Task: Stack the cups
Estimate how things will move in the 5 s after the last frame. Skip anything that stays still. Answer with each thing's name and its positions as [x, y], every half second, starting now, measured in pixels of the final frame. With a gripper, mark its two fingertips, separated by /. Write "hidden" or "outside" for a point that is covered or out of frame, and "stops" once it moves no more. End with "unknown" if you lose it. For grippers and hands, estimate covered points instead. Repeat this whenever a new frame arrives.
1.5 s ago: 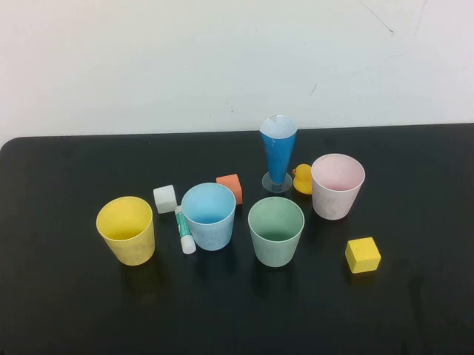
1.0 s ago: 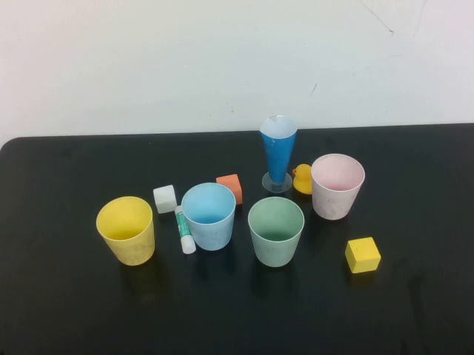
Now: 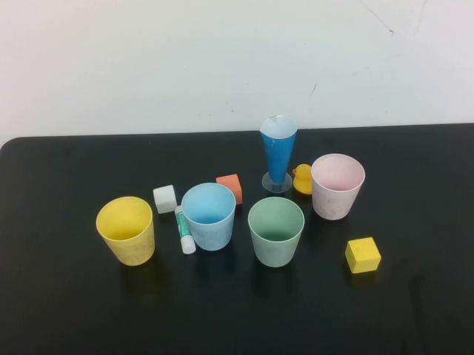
yellow cup: [127, 230] [127, 230] [127, 230] [127, 230] [127, 230] [128, 231] [129, 233] [161, 149] [204, 176] [208, 206] [208, 206]
white and green glue stick: [184, 230] [184, 230] [184, 230] [184, 230] [184, 230] [184, 230] [184, 230] [183, 230] [174, 232] [166, 234] [156, 236]
robot's left gripper: outside outside outside outside [64, 188]/[90, 185] [89, 212]/[125, 205] [116, 201]/[118, 200] [144, 117]/[145, 117] [197, 132]/[198, 132] [192, 134]/[202, 137] [146, 41]/[149, 42]

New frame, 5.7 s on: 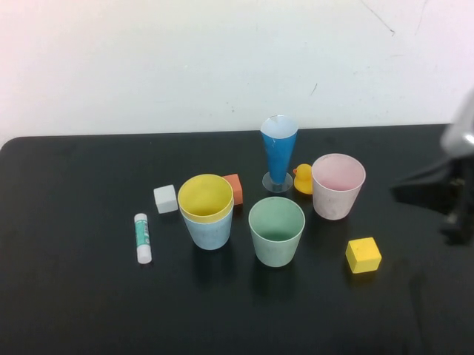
pink cup: [337, 186] [337, 186] [337, 186] [322, 187] [297, 188] [278, 188] [278, 205] [280, 218] [281, 211] [241, 177] [216, 174]
green cup: [276, 231] [276, 231] [276, 231] [276, 231] [276, 231] [276, 231] [276, 230] [278, 230] [275, 223] [234, 191] [210, 189]
robot's left gripper: outside [24, 283]/[25, 283] [15, 273]/[16, 273] [11, 270]/[12, 270] [4, 264]/[5, 265] outside outside stops
robot's right gripper: [396, 191]/[396, 191] [355, 159]/[356, 157] [335, 160]/[350, 140] [337, 172]/[339, 170] [315, 136]/[316, 135] [276, 165]/[277, 163] [280, 187]/[281, 185] [287, 202]/[293, 187] [287, 219]/[291, 211] [244, 151]/[245, 149] [217, 166]/[218, 163]

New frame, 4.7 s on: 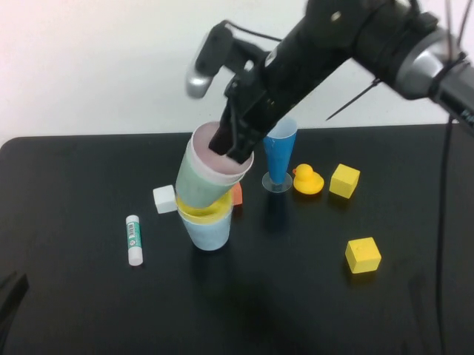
pink cup: [216, 158] [216, 184] [199, 192] stops
green cup: [208, 172] [212, 200] [201, 202] stops
robot's right gripper: [217, 148]/[218, 145] [217, 175]/[219, 172] [211, 168]/[215, 156] [307, 19]/[307, 19] outside outside outside stops

